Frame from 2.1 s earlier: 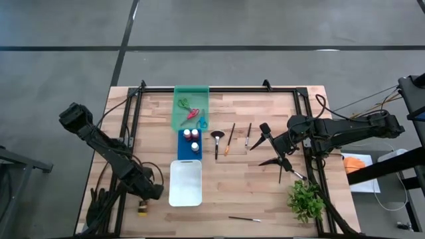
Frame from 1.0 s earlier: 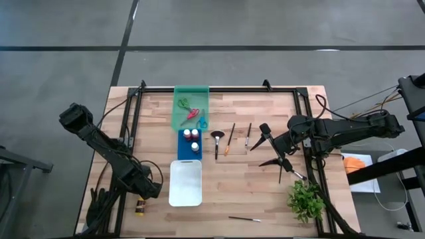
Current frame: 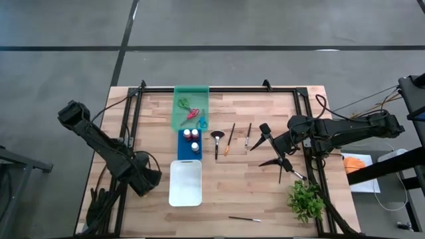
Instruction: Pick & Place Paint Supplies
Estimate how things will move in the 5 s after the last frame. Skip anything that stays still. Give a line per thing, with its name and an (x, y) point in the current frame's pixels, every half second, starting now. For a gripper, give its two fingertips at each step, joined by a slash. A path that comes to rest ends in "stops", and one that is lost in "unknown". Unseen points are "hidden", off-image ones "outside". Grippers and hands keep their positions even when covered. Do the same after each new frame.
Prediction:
yellow paint bottle with white cap: hidden (155, 155) (165, 147) (169, 143) (171, 143) (175, 142) (179, 142) (182, 143) (183, 144) stops
robot's left gripper: (144, 174)/(149, 176) (157, 151)/(161, 153) (165, 138)/(168, 142) (164, 137)/(168, 140) (166, 137)/(170, 141) (173, 138)/(177, 142) (177, 137)/(180, 140) (181, 136)/(185, 140) (181, 137)/(185, 141) (183, 139)/(187, 143) (184, 141)/(187, 144)

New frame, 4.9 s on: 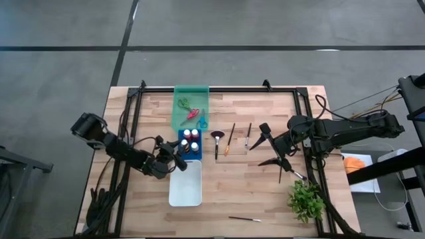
robot's left gripper: (184, 141)/(187, 144) (182, 139)/(189, 146) (182, 138)/(190, 146) (182, 134)/(189, 144) (185, 142)/(188, 155) (182, 136)/(187, 153) (191, 133)/(196, 148) (192, 130)/(198, 144) (190, 120)/(197, 132) (188, 106)/(195, 116) (188, 106)/(195, 116)
robot's right gripper: (258, 165)/(250, 151) (258, 165)/(250, 151) (259, 165)/(250, 151) (258, 165)/(250, 150) (254, 160)/(249, 145) (249, 152)/(248, 138) (243, 147)/(245, 135) (233, 141)/(237, 129) (231, 135)/(236, 124) (220, 137)/(224, 126) (217, 135)/(221, 125)

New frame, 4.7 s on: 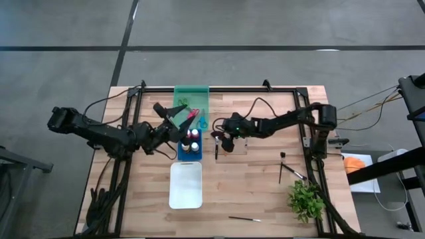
robot's right gripper: (217, 137)/(221, 127) (218, 138)/(221, 128) (216, 138)/(218, 132) (217, 135)/(217, 135) (212, 136)/(213, 133) (210, 146)/(213, 138) (213, 150)/(216, 142) (213, 153)/(216, 145) (219, 143)/(222, 135) (223, 143)/(225, 138) (225, 143)/(225, 143)

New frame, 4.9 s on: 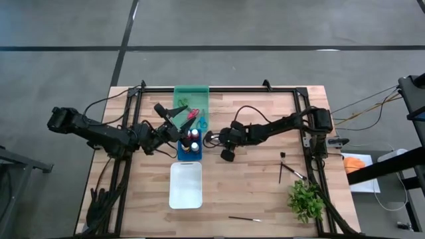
black fan brush: (216, 139) (216, 143) (215, 147) (215, 151) (209, 157) (201, 173) (189, 186) (184, 189) (185, 187) (184, 182) (184, 182)
robot's left gripper: (188, 107)/(196, 118) (191, 110)/(198, 121) (204, 135)/(204, 148) (204, 141)/(203, 154) (203, 154)/(198, 167) (183, 139)/(184, 153) (174, 125)/(180, 138) (175, 127)/(180, 140) (177, 130)/(181, 144) stops
robot's right gripper: (224, 143)/(224, 143) (225, 143)/(226, 142) (228, 142)/(228, 142) (222, 154)/(222, 153) (217, 158)/(217, 157) (208, 172)/(208, 171) (195, 185)/(194, 184) (189, 184)/(189, 184) (193, 184)/(189, 180) (201, 176)/(196, 169) (227, 160)/(229, 154)

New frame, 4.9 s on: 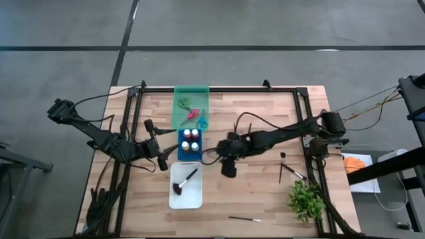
thick black brush with silver ferrule: (294, 172) (294, 172) (294, 172) (294, 172) (294, 172) (292, 170) (272, 165) (216, 161) (194, 173) (187, 180) (190, 181)
robot's right gripper: (219, 161)/(220, 154) (261, 165)/(264, 158) (281, 172)/(284, 165) (286, 171)/(289, 165) (285, 171)/(287, 165) (286, 169)/(287, 168) (268, 160)/(269, 159) (216, 159)/(216, 158) (197, 168)/(196, 167) (187, 175)/(187, 174) (188, 178)/(188, 177)

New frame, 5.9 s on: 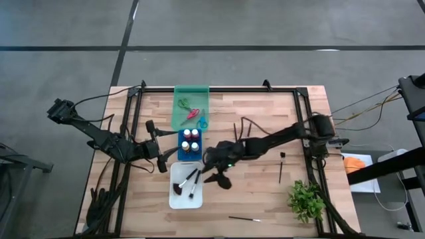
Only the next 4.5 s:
thin black paintbrush: (245, 218) (245, 218) (245, 218) (245, 218) (245, 218) (245, 218) (245, 220) (235, 203) (211, 182) (193, 188)
robot's right gripper: (203, 183)/(201, 175) (243, 201)/(240, 192) (263, 222)/(261, 214) (264, 227)/(262, 218) (262, 228)/(261, 218) (262, 228)/(261, 219) (261, 226)/(261, 226) (250, 206)/(250, 206) (223, 175)/(223, 175) (201, 179)/(201, 179)

